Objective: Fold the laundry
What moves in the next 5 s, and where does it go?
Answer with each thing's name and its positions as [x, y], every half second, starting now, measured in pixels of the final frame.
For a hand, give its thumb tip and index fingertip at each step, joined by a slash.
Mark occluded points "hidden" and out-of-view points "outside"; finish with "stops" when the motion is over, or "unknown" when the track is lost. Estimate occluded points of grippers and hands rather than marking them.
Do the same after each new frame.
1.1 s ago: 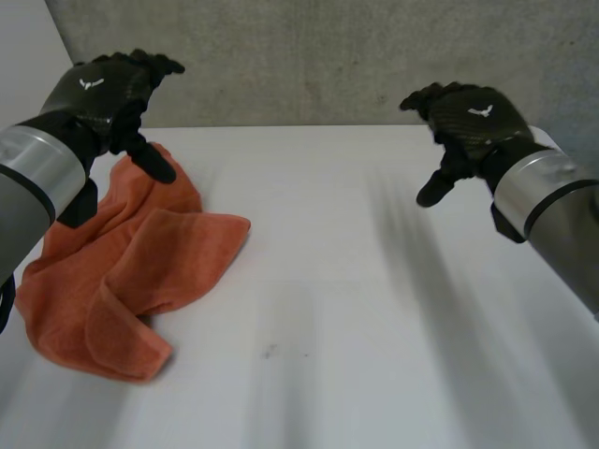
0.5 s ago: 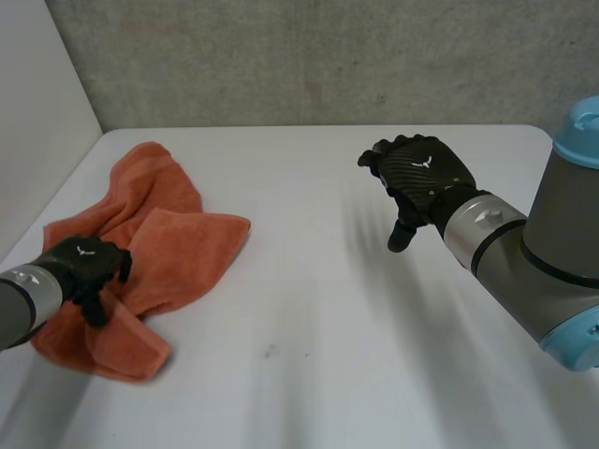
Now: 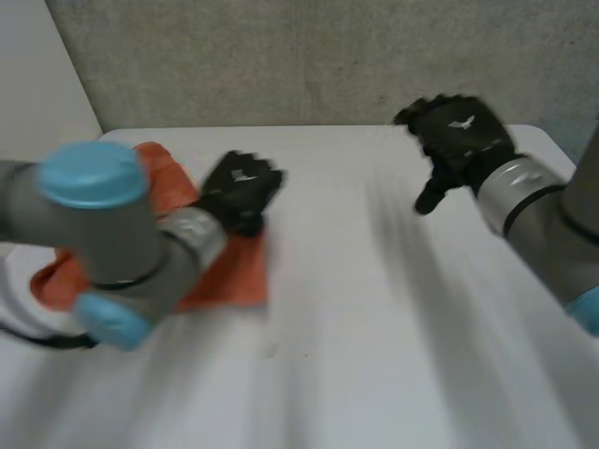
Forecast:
orange towel: [156, 246] [233, 256] [239, 257] [239, 257] [239, 257] [235, 252] [267, 246] [290, 245] [291, 247] [291, 247] [294, 257]
left hand: [254, 231]/[283, 176] [404, 273]/[457, 201] [189, 220]/[218, 138] [123, 268]/[138, 188] [122, 273]/[133, 195] [123, 277]/[136, 198] [112, 289]/[131, 221] [119, 304]/[143, 248] [144, 318]/[167, 268] [145, 313]/[165, 263] [132, 311]/[149, 270]
right hand: [420, 210]/[395, 121] [511, 155]/[504, 58] [446, 255]/[416, 171] [364, 387]/[337, 313] [363, 384]/[345, 307] [379, 333]/[361, 281] [463, 262]/[451, 228] [510, 238]/[500, 211] [500, 255]/[490, 229] [500, 257]/[490, 231] [508, 277]/[495, 252]

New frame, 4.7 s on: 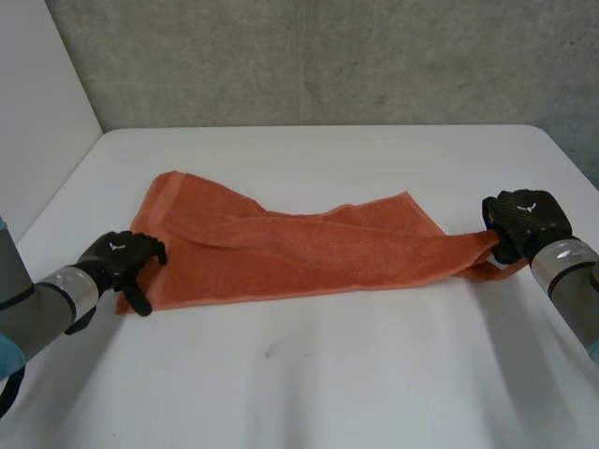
orange towel: [291, 247] [295, 264] [300, 280] [303, 181] [307, 83] [312, 240] [313, 269] [310, 256] [314, 256] [348, 259] [364, 259]
left hand: [146, 311]/[164, 262] [123, 311]/[138, 275] [101, 311]/[113, 288] [82, 198]/[90, 180] [86, 95]/[89, 77] [118, 262]/[128, 241] [110, 277]/[125, 247] [137, 254]/[153, 208] [139, 286]/[164, 219] [140, 301]/[169, 225] [139, 302]/[168, 225]
right hand: [500, 257]/[490, 231] [513, 290]/[498, 267] [526, 323]/[506, 302] [539, 218]/[524, 196] [533, 106]/[526, 81] [510, 266]/[491, 243] [518, 267]/[495, 243] [477, 239]/[463, 208] [492, 281]/[477, 242] [545, 285]/[534, 255] [482, 240]/[468, 217]

